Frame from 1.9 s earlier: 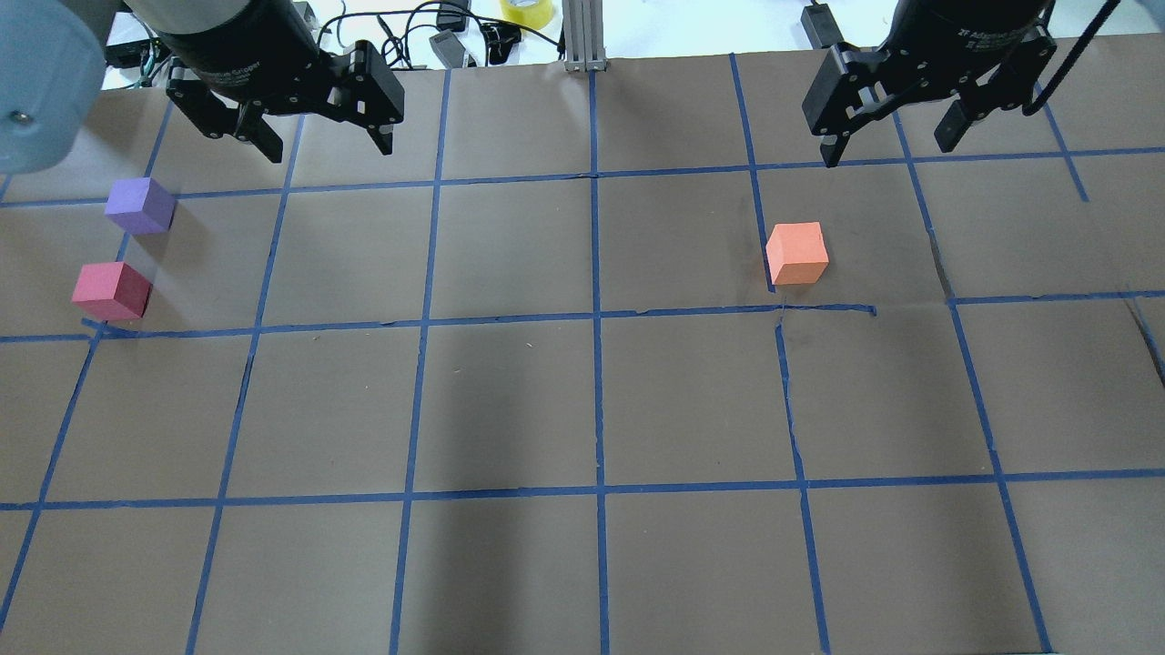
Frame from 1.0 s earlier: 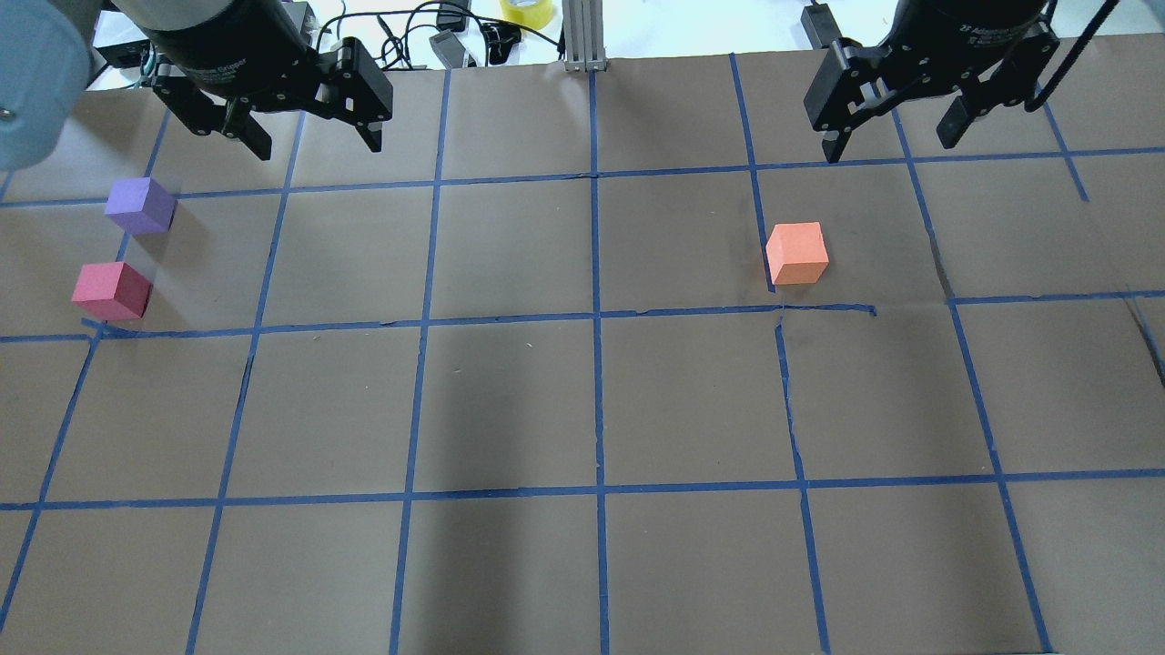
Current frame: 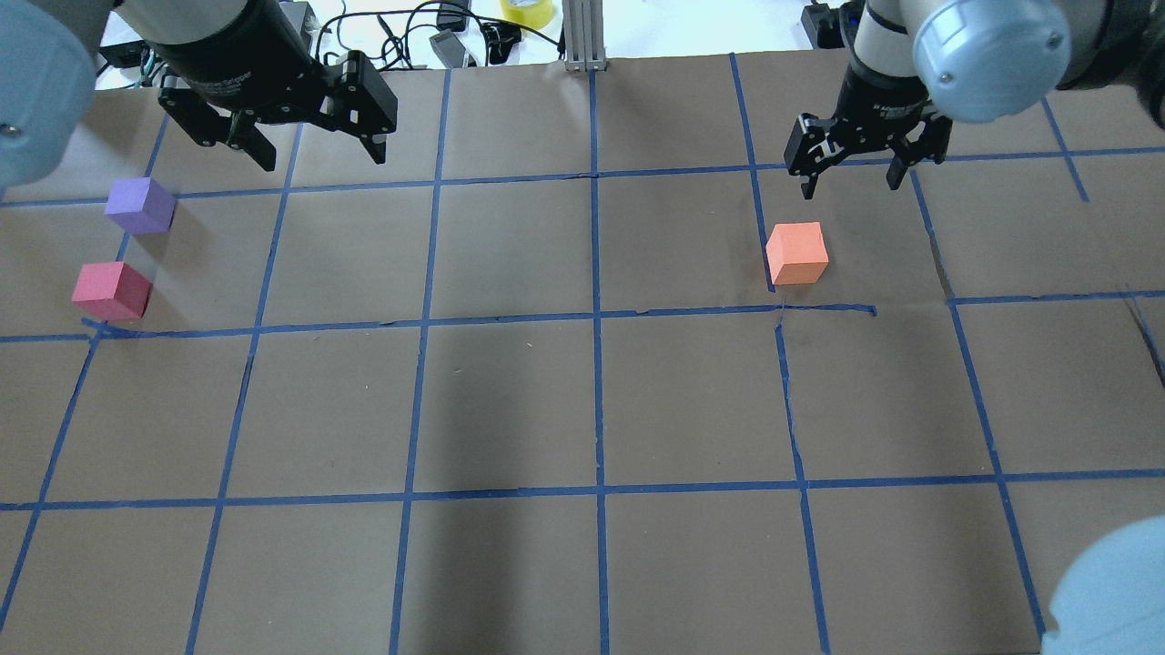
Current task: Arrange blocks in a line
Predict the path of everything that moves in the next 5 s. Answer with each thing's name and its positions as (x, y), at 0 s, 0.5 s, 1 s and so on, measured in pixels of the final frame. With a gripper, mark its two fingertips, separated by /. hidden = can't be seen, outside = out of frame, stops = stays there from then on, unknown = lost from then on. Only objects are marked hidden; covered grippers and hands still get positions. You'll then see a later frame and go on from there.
orange block: (795, 253) (795, 253) (795, 253) (796, 254) (777, 245) (700, 221) (582, 248) (555, 265) (570, 267) stops
robot's left gripper: (279, 164)/(379, 156) (278, 167)/(378, 159) (275, 166)/(375, 158) (273, 165)/(374, 156) (271, 164)/(372, 155) (271, 163)/(371, 154) (273, 163)/(373, 155) (273, 163)/(373, 154) (273, 163)/(373, 155) (281, 170)/(379, 161) (310, 150)/(401, 140)
robot's right gripper: (812, 193)/(890, 185) (790, 229)/(858, 223) (773, 242)/(837, 238) (771, 253)/(828, 248) (767, 248)/(805, 246) (681, 214)/(720, 216) (553, 241)/(590, 246) (538, 263)/(575, 265) (556, 266)/(593, 266) (557, 268)/(595, 268) (547, 249)/(610, 250)

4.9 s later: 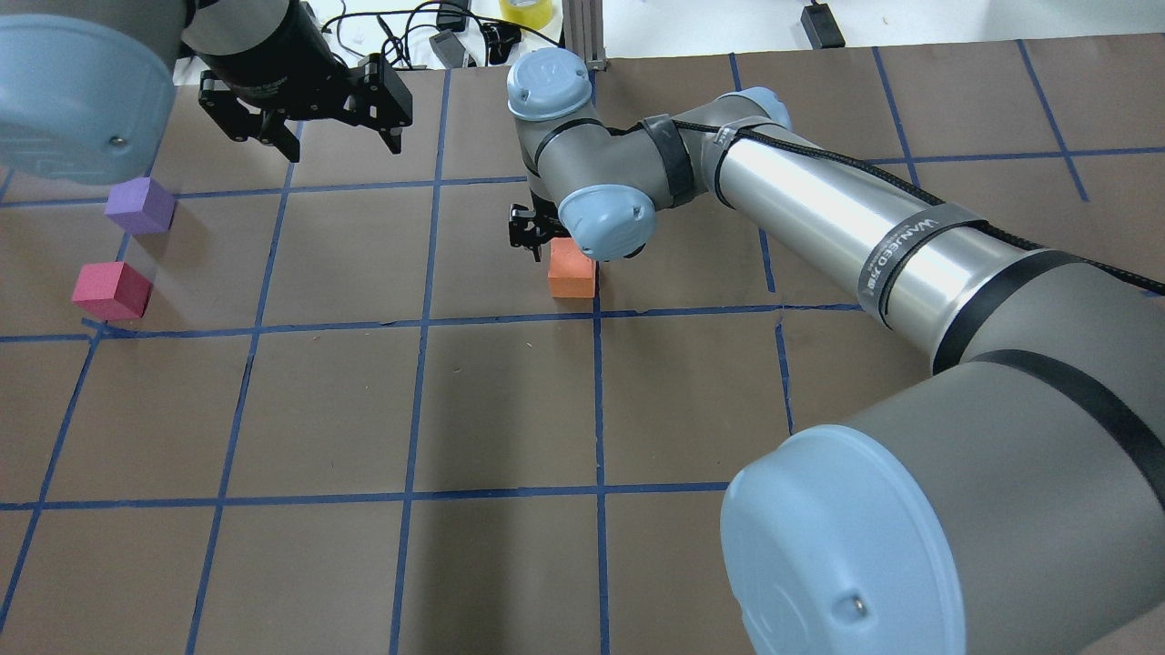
orange block: (572, 267) (572, 267) (572, 267) (572, 267) (572, 267) (572, 268) (572, 267) (520, 234) (387, 196) (270, 180) (184, 182)
robot's left gripper: (304, 156)/(396, 146) (357, 146)/(441, 133) (455, 183)/(528, 173) (535, 228)/(600, 222) (542, 253)/(604, 249) (543, 266)/(604, 263) (556, 271)/(594, 269) (514, 234)/(549, 230) (360, 197)/(396, 188) (256, 184)/(293, 178) (169, 183)/(206, 181)
robot's right gripper: (546, 255)/(608, 255) (614, 211)/(684, 214) (746, 202)/(835, 197) (788, 225)/(892, 217) (789, 232)/(892, 222) (818, 228)/(922, 210) (836, 219)/(941, 206) (848, 217)/(954, 206) stops

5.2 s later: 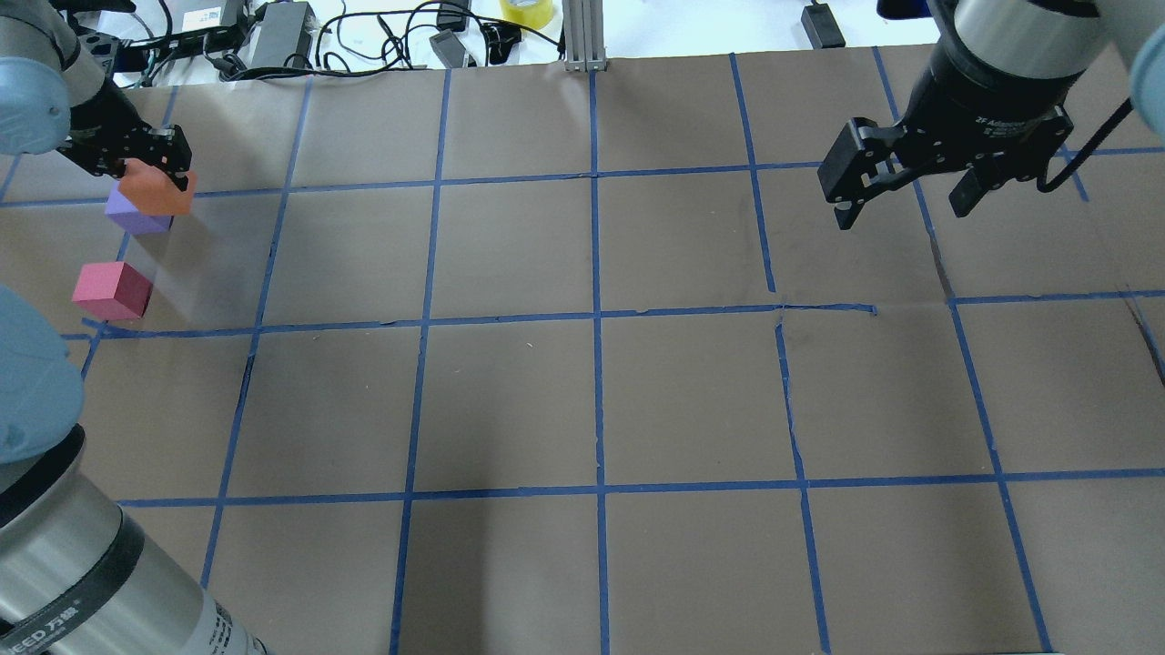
orange block: (157, 187) (113, 197) (108, 210) (100, 213) (105, 220) (110, 227) (118, 234) (128, 240) (130, 242) stops
robot's left gripper: (145, 189)/(182, 187) (98, 199)/(133, 198) (100, 219)/(133, 216) (89, 219)/(124, 216) (94, 225)/(128, 222) (98, 232)/(132, 229) (106, 237)/(139, 235) (119, 246)/(151, 243) (121, 247)/(153, 245) (115, 250)/(146, 249) (119, 256)/(149, 253)

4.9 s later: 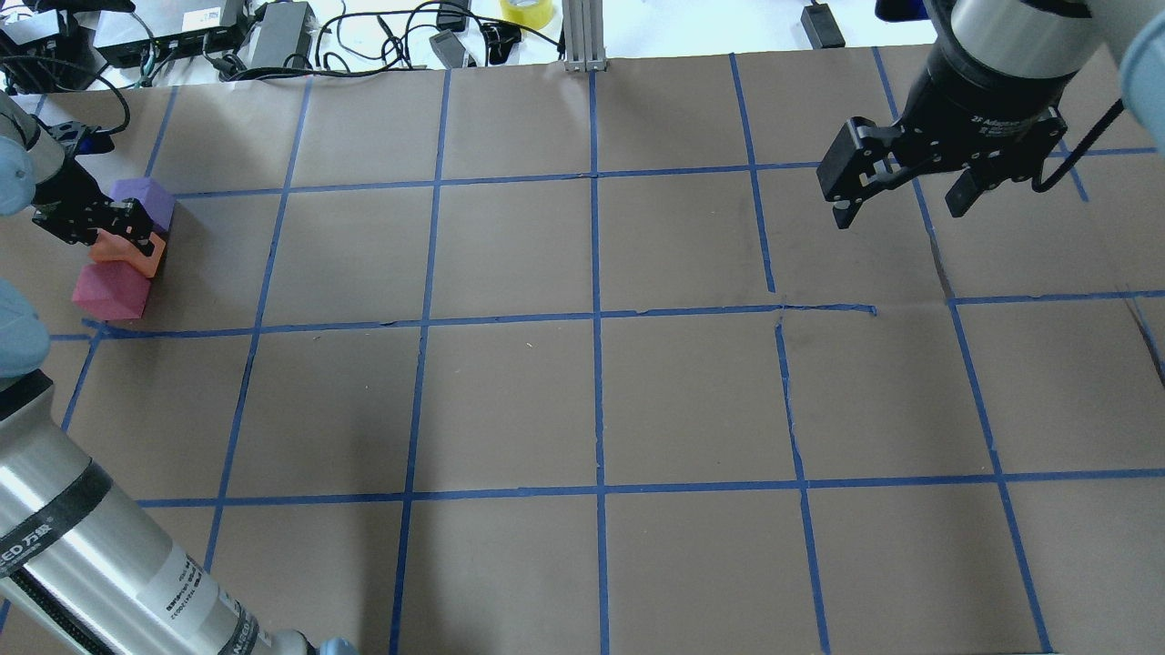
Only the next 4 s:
robot's left gripper: (119, 255)/(150, 253) (116, 257)/(147, 254) (115, 257)/(146, 255) (114, 249)/(146, 247) (123, 252)/(153, 248) (122, 253)/(159, 249) (93, 224)/(152, 220) (64, 157)/(136, 160) (188, 116)/(268, 128)

